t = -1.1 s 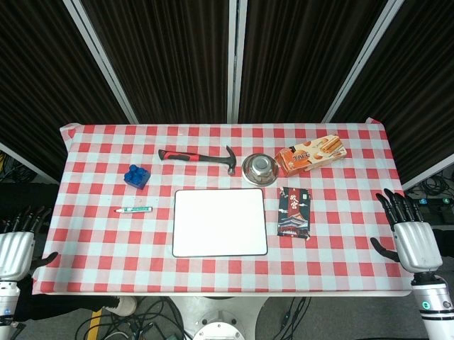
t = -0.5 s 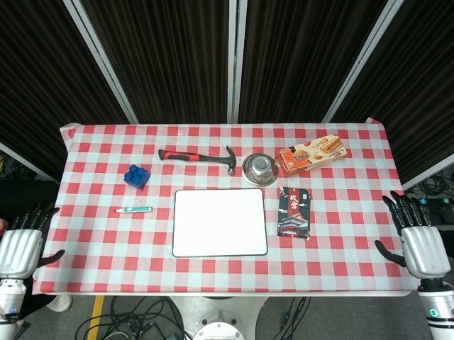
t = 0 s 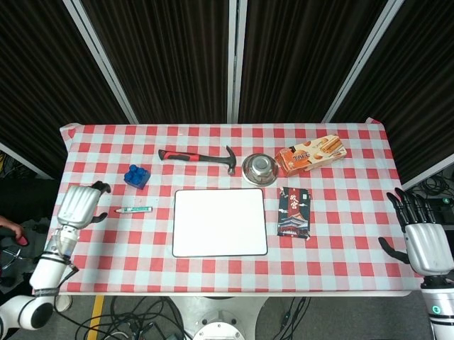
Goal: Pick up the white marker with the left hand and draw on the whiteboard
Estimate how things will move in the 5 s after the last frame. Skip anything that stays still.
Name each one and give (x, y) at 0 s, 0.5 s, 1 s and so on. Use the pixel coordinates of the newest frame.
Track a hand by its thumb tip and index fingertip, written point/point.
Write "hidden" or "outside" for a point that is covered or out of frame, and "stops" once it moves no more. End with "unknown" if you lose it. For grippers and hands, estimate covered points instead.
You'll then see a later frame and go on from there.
white and green marker: (134, 210) (134, 210) (134, 210) (134, 210) (139, 209) (157, 207) (196, 203) (211, 203) (209, 207) (206, 212) (211, 209)
left robot hand: (107, 214)/(110, 191) (132, 213)/(137, 196) (142, 215)/(146, 203) (143, 213)/(147, 205) (149, 211)/(152, 204) (166, 208)/(166, 198) (203, 205)/(201, 198) (218, 204)/(215, 197) (216, 208)/(213, 201) (212, 213)/(209, 206) (217, 209)/(214, 203)

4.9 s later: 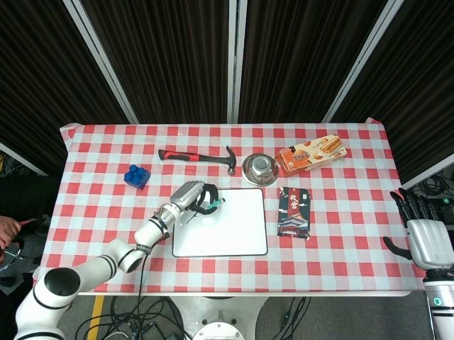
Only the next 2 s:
white and green marker: (209, 208) (218, 212) (218, 208) (175, 199) (142, 196)
left robot hand: (216, 208)/(212, 202) (225, 213)/(221, 208) (225, 209)/(222, 203) (182, 201)/(179, 193) (145, 198)/(150, 186)

